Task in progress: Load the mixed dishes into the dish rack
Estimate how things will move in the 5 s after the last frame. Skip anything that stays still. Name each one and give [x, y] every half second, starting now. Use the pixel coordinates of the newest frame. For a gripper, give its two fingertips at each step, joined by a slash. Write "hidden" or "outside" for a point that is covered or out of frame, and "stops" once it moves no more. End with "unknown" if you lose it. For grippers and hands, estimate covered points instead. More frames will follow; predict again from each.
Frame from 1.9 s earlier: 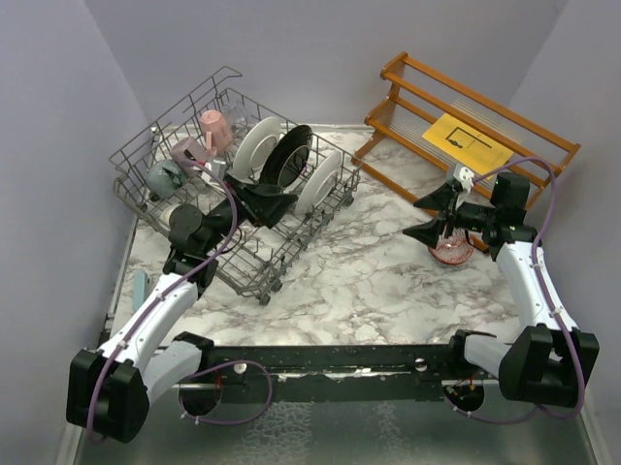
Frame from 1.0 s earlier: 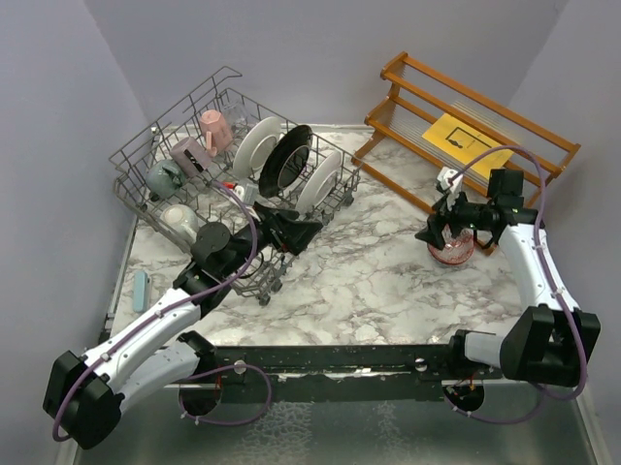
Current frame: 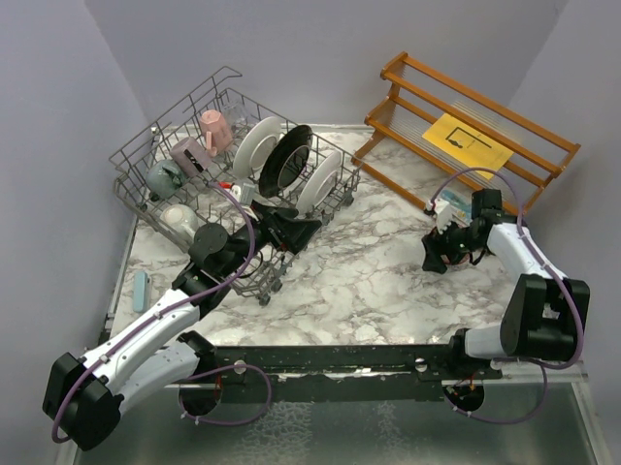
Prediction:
pale patterned bowl with red interior: [451, 247] [451, 247] [445, 246] [441, 241] [439, 224] [417, 231] [390, 255] [372, 276] [362, 285] stops
robot's left gripper: [299, 210]/[320, 221] [299, 210]/[320, 221] [299, 210]/[320, 221] [300, 210]/[321, 221] [315, 208]/[331, 228] [334, 219]/[342, 254] [361, 242]/[361, 286] [363, 260]/[355, 299] [364, 282]/[356, 304] [359, 298]/[355, 308] [355, 313]/[354, 314]
robot's right gripper: [424, 268]/[438, 253] [424, 265]/[432, 257] [427, 258]/[430, 255] [429, 252]/[431, 250] [432, 233]/[434, 231] [417, 246]/[417, 243] [397, 271]/[396, 268] [382, 294]/[380, 291] [377, 303]/[375, 300] stops

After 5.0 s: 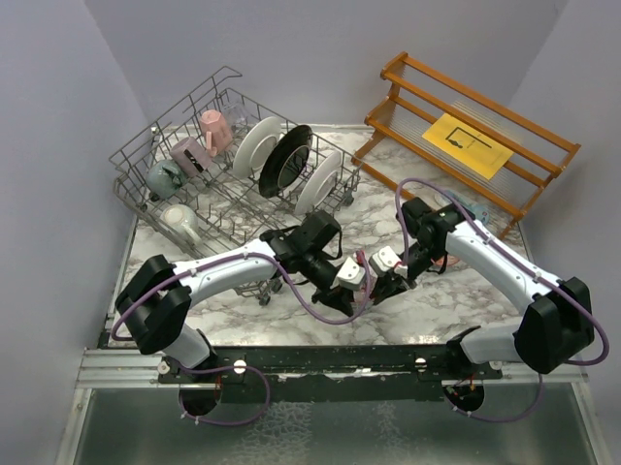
pale patterned bowl with red interior: [363, 288] [359, 288] [365, 267] [309, 215] [267, 193] [256, 208] [253, 211] [253, 212] [249, 210] stops
robot's left gripper: [355, 313]/[354, 314] [350, 315]/[350, 316] [363, 287]/[363, 289] [315, 203]/[316, 204] [269, 200]/[269, 200] [266, 209]/[266, 209] [264, 211]/[264, 211] [264, 213]/[264, 213] [257, 206]/[257, 206] stops
robot's right gripper: [373, 302]/[371, 298] [380, 291]/[367, 261] [394, 257]/[392, 229] [396, 249]/[399, 223] stops

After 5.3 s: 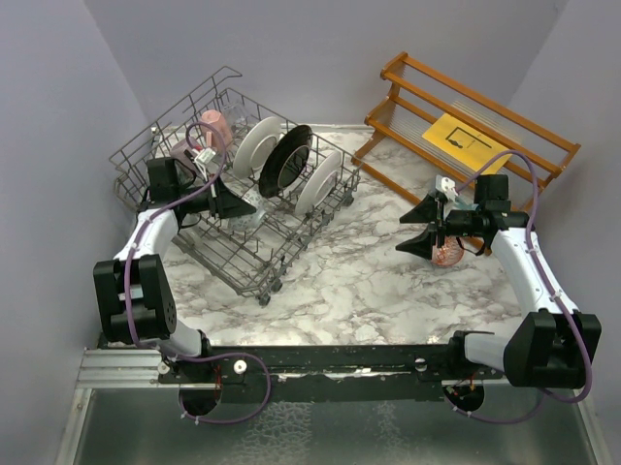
pale patterned bowl with red interior: [246, 210] [247, 209] [245, 211] [243, 216] [242, 218] [244, 198] [250, 207] [250, 212] [249, 218] stops
robot's left gripper: [256, 208]/[256, 208] [255, 206]/[255, 206] [252, 206]/[252, 206] [253, 212]/[253, 212] [254, 212]/[254, 212] [253, 194]/[253, 194] [258, 203]/[258, 203] [259, 208]/[259, 207] [258, 211]/[259, 210] [252, 206]/[257, 204] [226, 186]/[246, 190]

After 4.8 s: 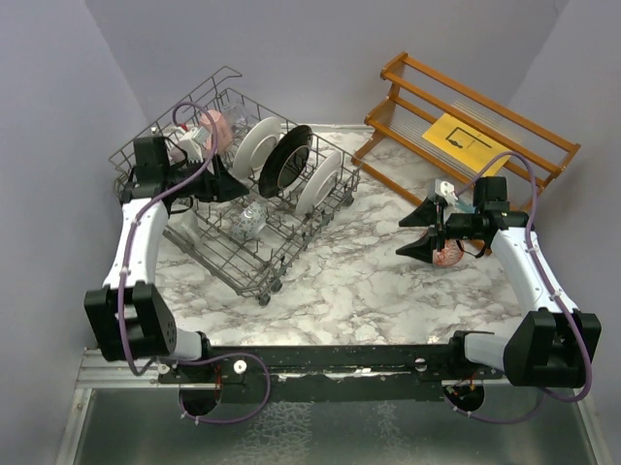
blue zigzag bowl with red interior: [444, 250] [442, 248] [442, 248] [442, 248] [442, 248] [442, 248] [429, 253] [407, 262] [387, 271] [376, 280] [368, 288]
robot's left gripper: [236, 188]/[248, 189] [234, 193]/[253, 197] [271, 208]/[293, 217] [305, 230]/[326, 243] [308, 226]/[328, 239] [308, 226]/[328, 238] [310, 224]/[329, 236] [325, 232]/[337, 262] [358, 252]/[358, 295] [365, 261]/[355, 296] [368, 283]/[358, 302]
robot's right gripper: [397, 250]/[399, 224] [396, 258]/[397, 223] [399, 255]/[406, 218] [403, 256]/[411, 220] [422, 267]/[432, 235] [439, 281]/[447, 256] [442, 262]/[442, 259] [417, 270]/[417, 267] [395, 292]/[393, 288] [387, 301]/[384, 297] [382, 306]/[379, 302]

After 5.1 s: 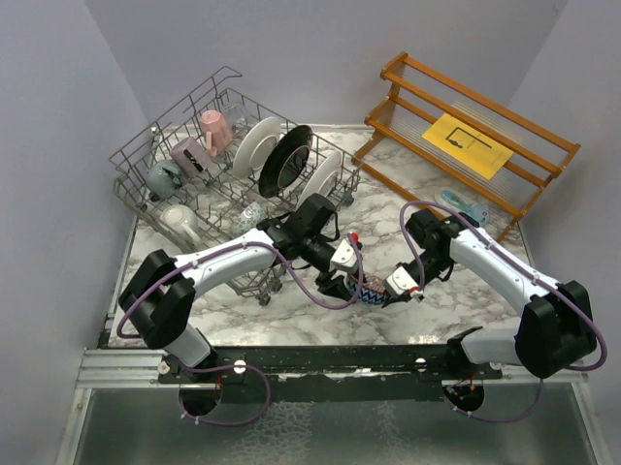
blue zigzag bowl with red interior: [367, 290] [367, 296] [365, 293] [361, 288] [350, 273] [337, 244] [296, 215] [269, 213] [266, 223] [269, 223] [273, 224]
robot's left gripper: [367, 285]/[357, 303] [361, 306]/[359, 308] [356, 307]/[355, 309] [351, 309]/[350, 310] [353, 298]/[352, 300] [343, 255]/[343, 257] [297, 215]/[298, 216] [274, 213]/[275, 213] [275, 220]/[275, 220] [277, 218]/[277, 218] [283, 223]/[283, 223]
robot's right gripper: [381, 305]/[379, 302] [381, 308]/[378, 305] [380, 303]/[363, 282] [383, 297]/[365, 268] [388, 278]/[379, 244] [388, 271]/[384, 239] stops

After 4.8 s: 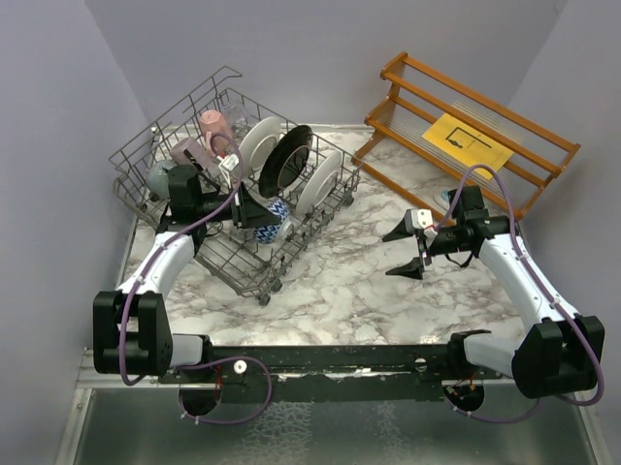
blue zigzag bowl with red interior: [272, 223] [274, 226] [274, 229] [272, 234] [271, 238] [270, 238] [271, 241] stops
robot's left gripper: [280, 219]/[281, 219] [283, 225]/[284, 225] [282, 225]/[283, 225] [281, 229]/[282, 229] [279, 235]/[282, 234] [268, 226]/[276, 226] [267, 226]/[275, 227] [266, 223]/[276, 225] [270, 223]/[281, 226] [269, 223]/[281, 225] [258, 210]/[280, 215]
robot's right gripper: [386, 272]/[383, 240] [386, 272]/[383, 240] [386, 272]/[383, 240] [386, 272]/[383, 240] [386, 272]/[383, 240] [386, 272]/[383, 240] [386, 272]/[383, 240] [386, 272]/[383, 240] [386, 272]/[383, 240] [386, 272]/[383, 240] [387, 259]/[388, 228]

